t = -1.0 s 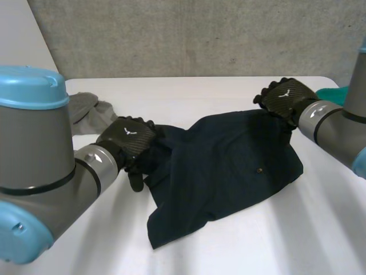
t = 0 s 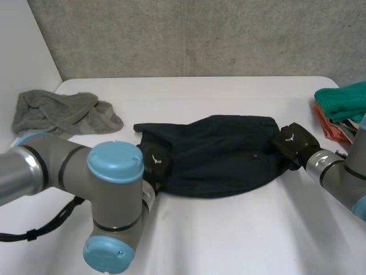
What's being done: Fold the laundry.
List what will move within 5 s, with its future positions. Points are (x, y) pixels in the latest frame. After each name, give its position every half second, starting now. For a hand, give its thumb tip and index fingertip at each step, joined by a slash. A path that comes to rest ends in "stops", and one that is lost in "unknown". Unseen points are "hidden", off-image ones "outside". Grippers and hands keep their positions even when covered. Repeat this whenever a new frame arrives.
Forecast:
dark navy shorts: (213, 156) (212, 77) (95, 166) (83, 191) (98, 185) (136, 174) (174, 164) (200, 160) (206, 166) (200, 192) (192, 126)
left robot hand: (157, 190)/(167, 179) (71, 22)/(89, 9) outside (109, 82)/(118, 66) (106, 87)/(114, 70) (113, 115)/(121, 96) (119, 144)/(128, 123) (114, 147)/(124, 122) (90, 112)/(104, 80) (113, 155)/(124, 131) (110, 76)/(119, 56)
right robot hand: (290, 167)/(274, 147) (355, 27)/(345, 9) (301, 68)/(293, 45) (215, 168)/(203, 124) (165, 203)/(146, 164) (191, 196)/(177, 164) (218, 189)/(207, 163) (246, 165)/(236, 145) (278, 115)/(264, 99) (250, 173)/(231, 146) (238, 64)/(229, 36)

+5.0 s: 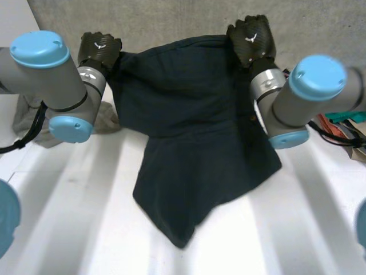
dark navy shorts: (192, 126) (176, 132) (166, 135) (182, 121) (199, 108) (211, 104) (206, 139) (201, 173) (197, 201) (197, 201) (194, 192)
left robot hand: (110, 76)/(119, 56) (120, 138)/(132, 109) (127, 178)/(140, 143) (122, 128)/(134, 99) (116, 78)/(127, 55) (114, 48)/(124, 30) (126, 99)/(136, 81) (138, 151)/(149, 131) (152, 187)/(165, 166) (173, 162)/(198, 137) (134, 148)/(150, 128)
right robot hand: (238, 64)/(229, 36) (245, 122)/(230, 90) (252, 160)/(234, 126) (265, 118)/(251, 88) (278, 76)/(267, 50) (288, 55)/(279, 32) (287, 115)/(272, 93) (285, 174)/(266, 153) (283, 222)/(260, 201) (284, 219)/(259, 195) (283, 218)/(259, 191)

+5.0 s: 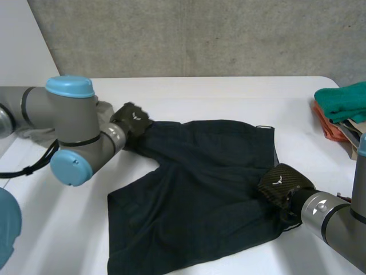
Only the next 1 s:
left robot hand: (134, 148)/(150, 128) (105, 177)/(128, 137) (116, 266)/(138, 236)
right robot hand: (283, 218)/(259, 191) (285, 197)/(261, 171) (285, 195)/(261, 168)

